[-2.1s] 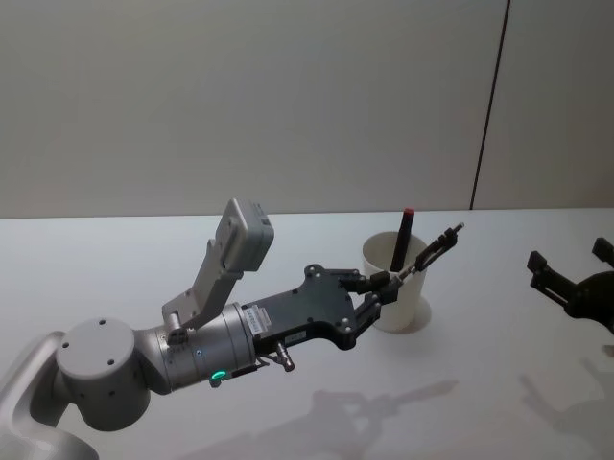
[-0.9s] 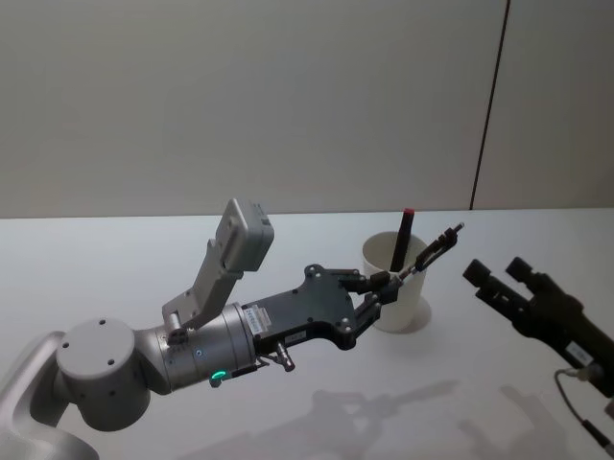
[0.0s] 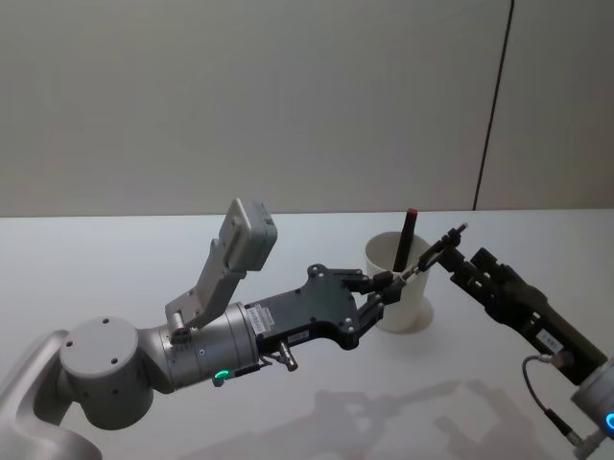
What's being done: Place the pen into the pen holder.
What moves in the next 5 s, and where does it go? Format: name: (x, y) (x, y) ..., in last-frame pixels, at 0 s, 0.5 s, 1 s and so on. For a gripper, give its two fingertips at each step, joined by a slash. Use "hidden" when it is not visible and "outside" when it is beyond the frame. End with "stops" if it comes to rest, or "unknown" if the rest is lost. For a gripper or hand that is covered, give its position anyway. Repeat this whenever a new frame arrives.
black and silver pen: (412, 270) (410, 270) (409, 270) (409, 270) (409, 270) (409, 270) (410, 268) (411, 267) (415, 266) (438, 259) (457, 245)
robot's left gripper: (386, 283)/(392, 291) (387, 283)/(392, 291) (386, 283)/(392, 291) (386, 283)/(392, 291) (387, 283)/(392, 291) (387, 283)/(392, 291) (387, 283)/(392, 291) (385, 277)/(398, 296) (378, 265)/(408, 309) (374, 261)/(411, 314) (374, 261)/(411, 314)
robot's right gripper: (442, 254)/(475, 254) (426, 250)/(459, 252) (420, 248)/(449, 251) (416, 245)/(443, 248) (415, 243)/(438, 246) (420, 242)/(430, 243) (422, 241)/(426, 241) (421, 239)/(425, 239) (425, 236)/(430, 236) (446, 233)/(451, 232) (478, 213)/(483, 211)

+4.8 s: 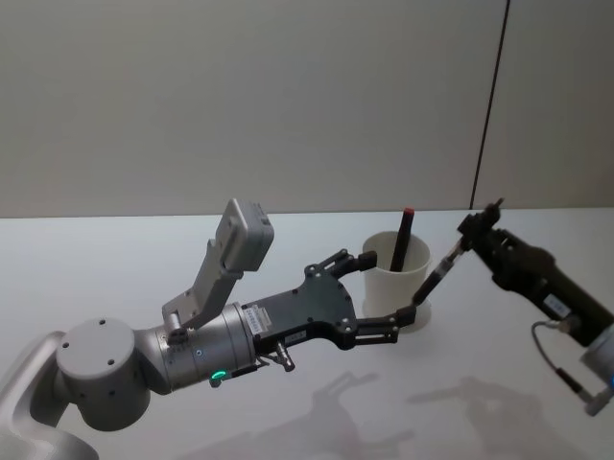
black and silver pen: (455, 254) (461, 230) (467, 207) (460, 195) (456, 191) (461, 188) (457, 191) (442, 197) (429, 202) (416, 234) (403, 273)
robot's right gripper: (466, 224)/(471, 223) (486, 195)/(492, 193) (481, 173)/(488, 171) (463, 167)/(469, 164) (456, 163)/(462, 160) (464, 160)/(469, 157) (458, 164)/(463, 161) (445, 171)/(450, 168) (433, 174)/(438, 171) (411, 183)/(424, 176) (399, 190)/(427, 172)

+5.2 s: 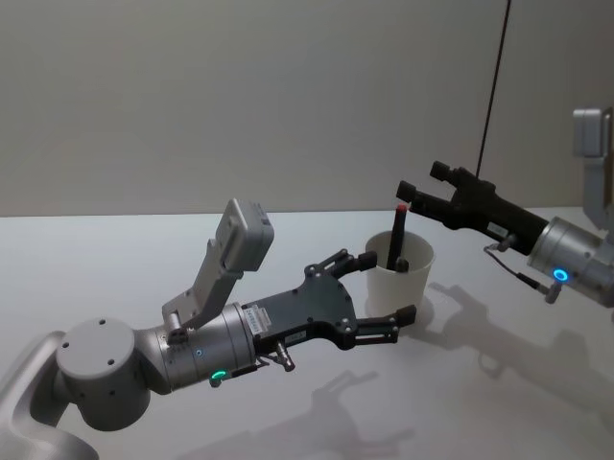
robot's left gripper: (374, 261)/(411, 314) (374, 261)/(411, 314) (374, 261)/(411, 314) (374, 261)/(411, 314) (374, 261)/(411, 314) (374, 261)/(411, 314) (374, 261)/(411, 314) (374, 261)/(411, 314) (359, 253)/(400, 303) (333, 242)/(381, 287) (306, 234)/(359, 274)
robot's right gripper: (400, 190)/(433, 170) (422, 181)/(457, 161) (464, 182)/(505, 163) (498, 200)/(546, 181) (520, 229)/(576, 213) (524, 252)/(582, 237) (524, 260)/(583, 246) (524, 262)/(584, 249) (505, 268)/(567, 252) (476, 274)/(540, 254) (471, 274)/(535, 254)

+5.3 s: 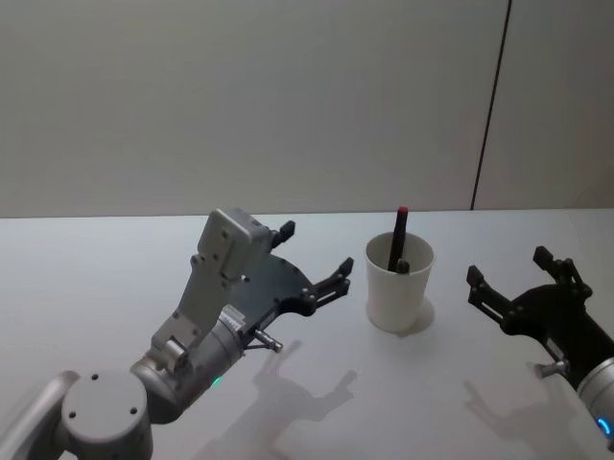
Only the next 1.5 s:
robot's left gripper: (289, 229)/(345, 266) (260, 223)/(320, 255) (252, 221)/(313, 252) (252, 221)/(313, 252)

